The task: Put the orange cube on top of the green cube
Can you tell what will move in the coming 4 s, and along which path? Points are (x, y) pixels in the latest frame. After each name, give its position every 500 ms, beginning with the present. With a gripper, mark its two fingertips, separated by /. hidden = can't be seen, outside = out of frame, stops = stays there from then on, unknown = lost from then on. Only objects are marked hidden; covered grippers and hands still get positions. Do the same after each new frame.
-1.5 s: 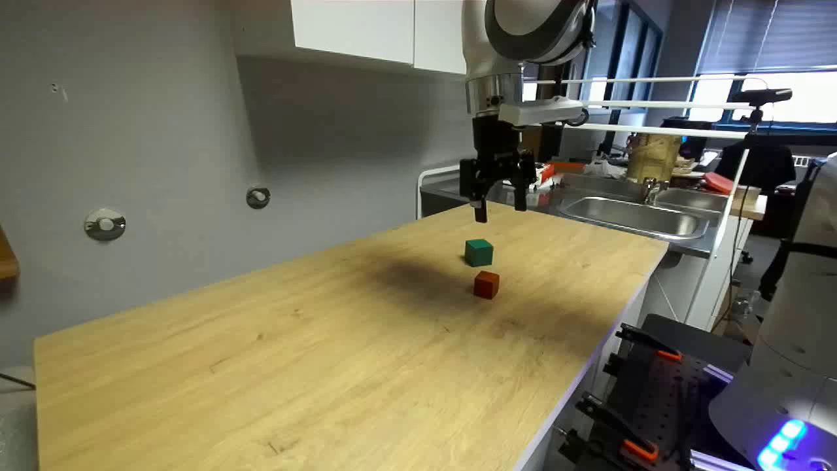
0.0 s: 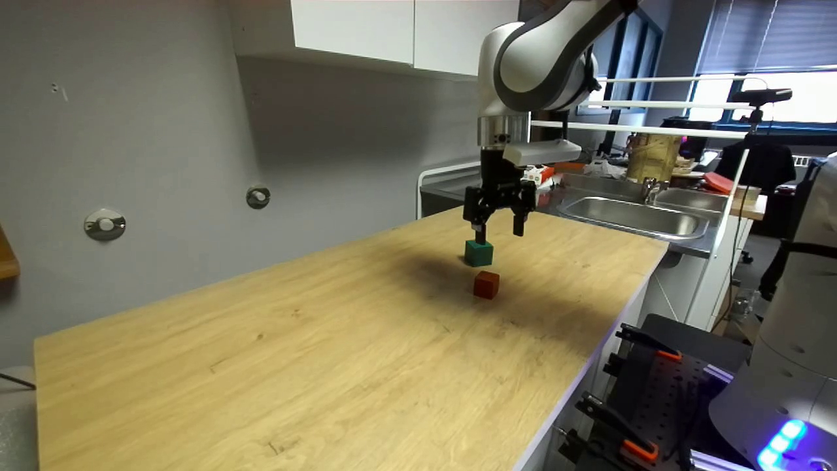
orange cube: (487, 285) (487, 285) (487, 285) (482, 280) (479, 259) (482, 236) stops
gripper: (516, 233)/(481, 241) (512, 264)/(481, 270) (501, 286)/(478, 292) (488, 285)/(474, 288) (484, 264)/(470, 267) (489, 240)/(475, 241) (493, 231)/(479, 232) (491, 237)/(477, 238) (490, 238)/(471, 240)

